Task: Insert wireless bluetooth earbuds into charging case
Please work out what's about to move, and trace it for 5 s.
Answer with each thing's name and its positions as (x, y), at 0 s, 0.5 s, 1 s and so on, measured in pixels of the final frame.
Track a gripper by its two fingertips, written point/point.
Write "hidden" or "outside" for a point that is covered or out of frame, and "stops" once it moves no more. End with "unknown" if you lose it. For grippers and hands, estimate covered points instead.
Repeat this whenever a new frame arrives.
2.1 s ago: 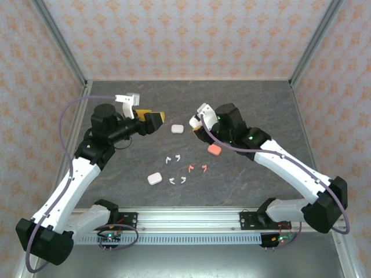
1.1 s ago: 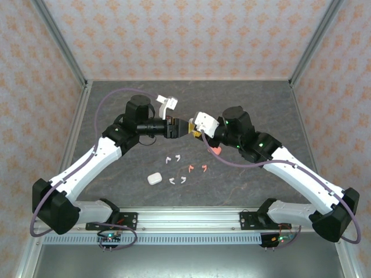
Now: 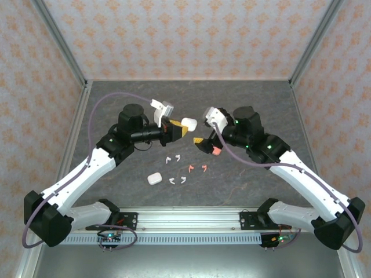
white charging case: (189, 124) (186, 127) (185, 125) (185, 127) (181, 127) (174, 126) stops
white earbud: (168, 160) (168, 160) (168, 160) (168, 160) (168, 160) (168, 160) (168, 160) hidden hidden hidden (194, 129)
robot's left gripper: (185, 127)/(187, 128) (182, 129)/(184, 131) (182, 128)/(183, 130) (182, 129)/(184, 132) (177, 131)/(179, 134) (171, 131)/(172, 134) stops
robot's right gripper: (195, 140)/(205, 116) (195, 134)/(206, 115) (192, 127)/(202, 111) (193, 122)/(203, 107) (201, 124)/(214, 115) (181, 148)/(189, 145) (162, 153)/(167, 150) (161, 161)/(166, 157) (164, 161)/(167, 158) (167, 157)/(169, 156) (191, 129)/(193, 127)

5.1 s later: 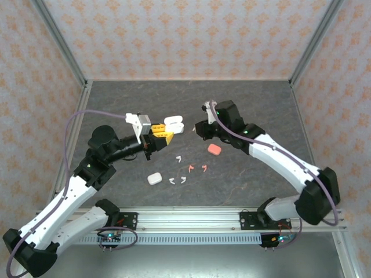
white charging case: (174, 125) (179, 126) (184, 128) (185, 129) (186, 129) (186, 129) (184, 128) (179, 128) (176, 128) stops
white earbud: (194, 129) (191, 127) (187, 126) (185, 128) (183, 129) (182, 130) (180, 130) (176, 129) (173, 129) stops
robot's left gripper: (170, 129)/(171, 132) (179, 131)/(181, 133) (182, 132)/(183, 134) (183, 133)/(184, 136) (183, 133)/(184, 136) (183, 134)/(185, 136) (180, 133)/(181, 135) (176, 132)/(177, 135) (171, 133)/(173, 136) stops
robot's right gripper: (194, 127)/(196, 125) (204, 120)/(207, 117) (189, 126)/(191, 122) (183, 125)/(185, 122) (182, 129)/(184, 126) (180, 130)/(186, 118) (201, 106)/(212, 99) (194, 129)/(202, 126) (176, 153)/(184, 151) (174, 158)/(180, 155) (175, 158)/(179, 156)

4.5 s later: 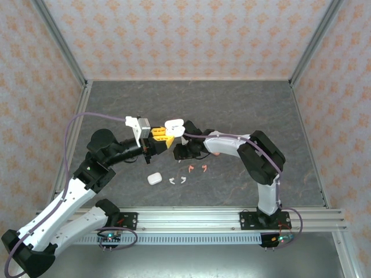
white charging case: (175, 128) (175, 129) (175, 129) (176, 129) (176, 129) (175, 129) (181, 130) (188, 132) (192, 135) stops
white earbud: (172, 129) (172, 130) (172, 130) (173, 130) (173, 130) (173, 130) (178, 131) (185, 133) (189, 136) stops
white earbud: (179, 159) (179, 159) (178, 159) (178, 159) (176, 160) (180, 156) (196, 140) (208, 127) (201, 131) (198, 135) (197, 136)
robot's left gripper: (171, 133)/(172, 136) (171, 134)/(172, 136) (171, 134)/(172, 136) (171, 134)/(173, 137) (171, 134)/(173, 137) (171, 133)/(172, 136) (175, 134)/(176, 136) (185, 136)/(186, 138) (189, 139)/(189, 141) stops
robot's right gripper: (174, 157)/(180, 155) (175, 158)/(179, 156) (174, 158)/(179, 156) (173, 160)/(178, 158) (175, 160)/(177, 159) (180, 155)/(183, 154) (203, 131)/(205, 129) (207, 129)/(209, 125) (201, 131)/(202, 127) (198, 135)/(199, 131) (197, 139)/(198, 134)

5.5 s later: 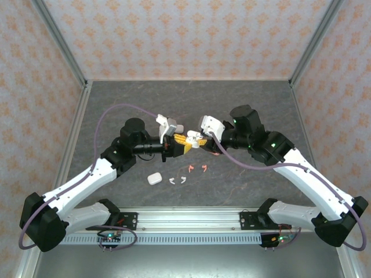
white charging case: (194, 139) (193, 135) (192, 133) (192, 132) (192, 132) (192, 132) (180, 130) (177, 139) (176, 142) stops
robot's left gripper: (190, 142)/(191, 144) (189, 139)/(190, 141) (189, 136)/(189, 138) (189, 136)/(190, 138) (190, 137)/(191, 139) (189, 134)/(190, 137) (179, 129)/(181, 130) (176, 140)/(178, 140) (176, 143)/(178, 142) (167, 143)/(176, 142) (158, 130)/(169, 128)
robot's right gripper: (197, 142)/(199, 131) (200, 141)/(207, 117) (197, 136)/(204, 118) (190, 144)/(193, 129) (194, 146)/(196, 129) (201, 133)/(213, 117) (215, 123)/(233, 118) (217, 119)/(234, 116) (216, 120)/(234, 117) (217, 124)/(235, 121) (206, 139)/(222, 128)

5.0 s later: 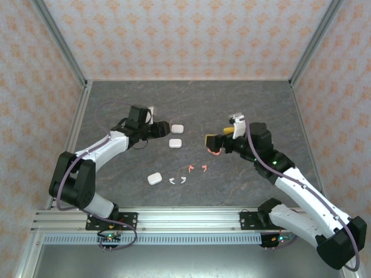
white charging case: (154, 178) (154, 178) (154, 178) (154, 178) (154, 180) (157, 173) (173, 137) (178, 130) (183, 124) (185, 120) (185, 121)
robot's left gripper: (158, 129)/(169, 128) (141, 131)/(154, 127) (131, 130)/(145, 125) (126, 133)/(140, 127) (126, 133)/(139, 127) (128, 132)/(141, 126) (142, 112)/(152, 107) (166, 113)/(174, 112) (177, 118)/(184, 120) (183, 123)/(186, 124) (183, 123)/(186, 124)
robot's right gripper: (205, 139)/(221, 128) (174, 171)/(181, 151) (158, 189)/(155, 169) (155, 189)/(151, 176) (157, 186)/(154, 177) (160, 176)/(159, 170) (174, 142)/(176, 134) (185, 127)/(188, 119) stops

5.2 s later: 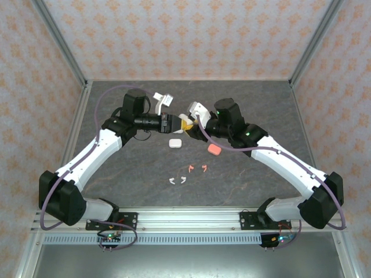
white charging case: (185, 121) (185, 122) (183, 123) (183, 125) (185, 126) (184, 124) (174, 119) (161, 116) (148, 114) stops
robot's left gripper: (184, 124)/(187, 124) (185, 124)/(187, 124) (180, 123)/(181, 125) (185, 127)/(186, 130) (185, 127)/(187, 130) (185, 127)/(187, 130) (171, 117)/(173, 120) (152, 112)/(155, 113) (149, 115)/(152, 116) stops
robot's right gripper: (184, 128)/(187, 120) (184, 129)/(187, 120) (196, 134)/(205, 116) (192, 130)/(199, 115) (193, 125)/(201, 111) (195, 124)/(204, 110) (196, 142)/(203, 131) (173, 178)/(175, 171) (160, 187)/(161, 180) (167, 189)/(167, 183) (168, 187)/(169, 179)

